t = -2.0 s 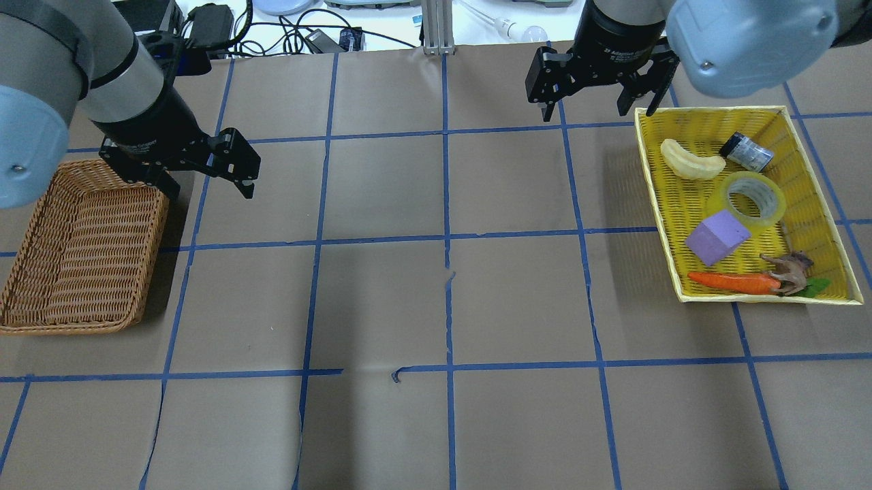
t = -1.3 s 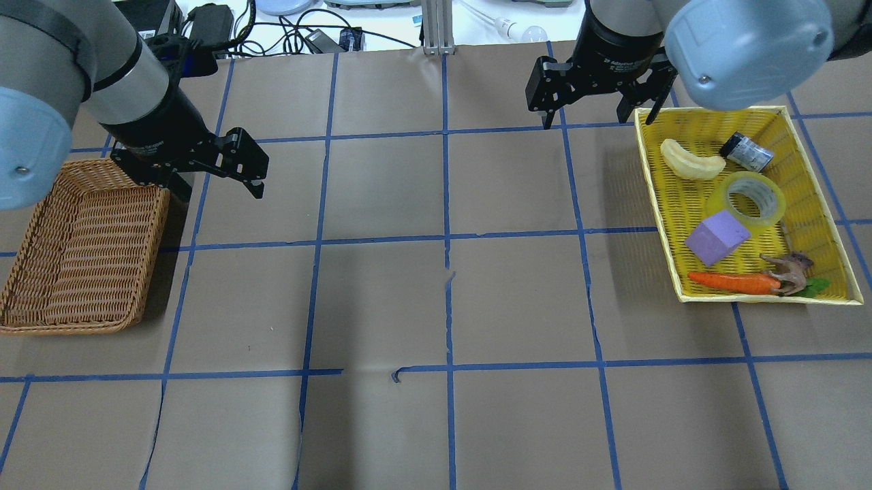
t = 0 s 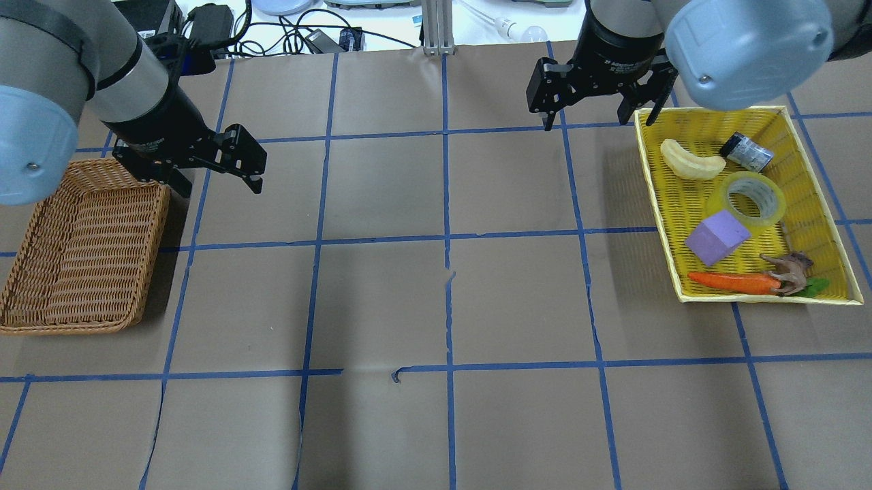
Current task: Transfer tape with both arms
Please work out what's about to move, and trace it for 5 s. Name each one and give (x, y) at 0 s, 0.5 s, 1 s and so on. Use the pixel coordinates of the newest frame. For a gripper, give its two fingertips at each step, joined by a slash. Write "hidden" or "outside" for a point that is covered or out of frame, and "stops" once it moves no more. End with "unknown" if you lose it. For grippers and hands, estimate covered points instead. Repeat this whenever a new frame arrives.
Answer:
yellow tape roll: (749, 201) (749, 201) (749, 201) (749, 201) (750, 186) (750, 161) (735, 135) (587, 119) (465, 172) (453, 241) (443, 284)
robot's right gripper: (550, 124)/(619, 119) (608, 117)/(672, 106) (727, 137)/(774, 118) (769, 181)/(807, 161) (762, 210)/(787, 196) (777, 192)/(786, 187) (758, 120)/(768, 116) (597, 107)/(608, 104) (484, 165)/(494, 163) (468, 233)/(479, 230) (464, 278)/(475, 276)

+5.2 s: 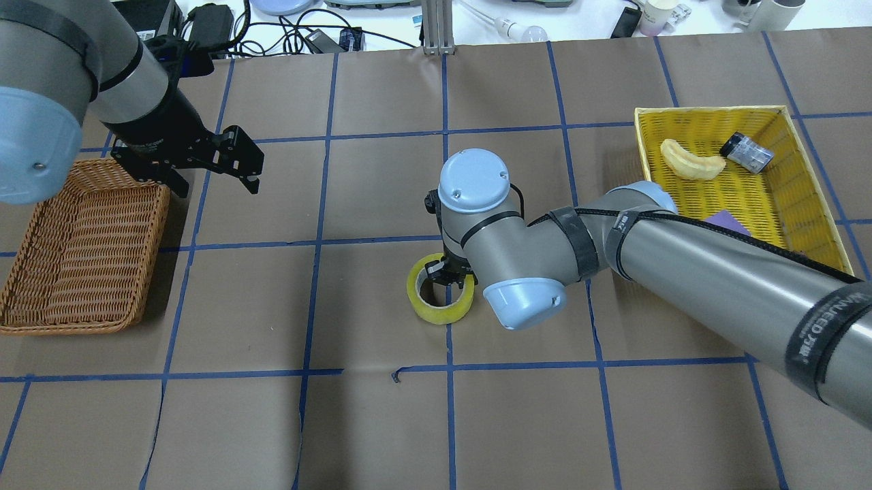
yellow tape roll: (440, 289) (441, 290) (441, 290) (441, 290) (441, 290) (441, 290) (441, 290) (441, 290) (439, 273) (410, 240) (249, 188)
robot's left gripper: (190, 192)/(254, 188) (191, 190)/(255, 186) (199, 189)/(261, 183) (254, 185)/(311, 175) (321, 224)/(374, 214) (357, 260)/(408, 249) (386, 284)/(435, 275) (391, 300)/(437, 292) (410, 281)/(423, 279) (378, 244)/(390, 242) (229, 178)/(242, 176)
robot's right gripper: (462, 281)/(473, 278) (443, 255)/(478, 247) (468, 150)/(525, 140) (572, 108)/(640, 99) (586, 129)/(655, 120) stops

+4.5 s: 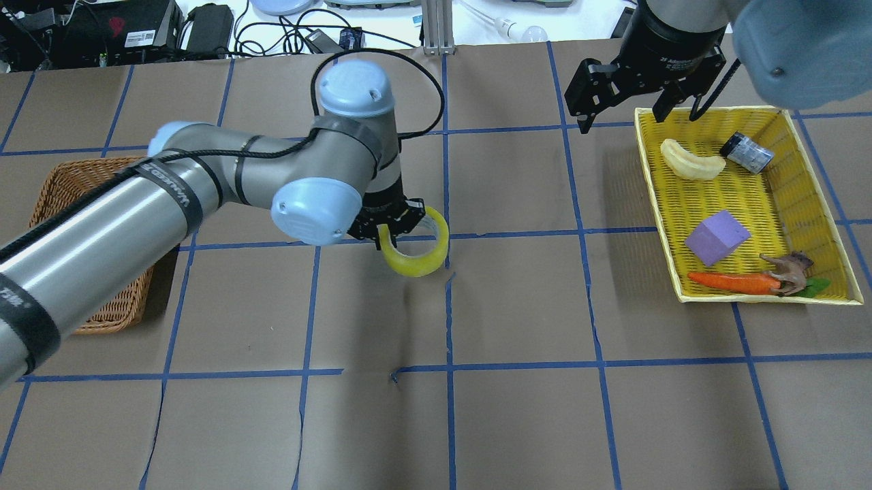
yellow tape roll: (413, 241) (252, 189) (121, 195) (69, 230) (82, 254) stops
robot's left gripper: (379, 245)/(391, 243) (233, 179)/(246, 177) (57, 195)/(71, 194) (31, 235)/(43, 233) (38, 246)/(54, 243) (14, 226)/(60, 219) (50, 172)/(113, 163) (165, 142)/(230, 134) (243, 144)/(307, 139) (244, 145)/(308, 140) (227, 153)/(293, 151)

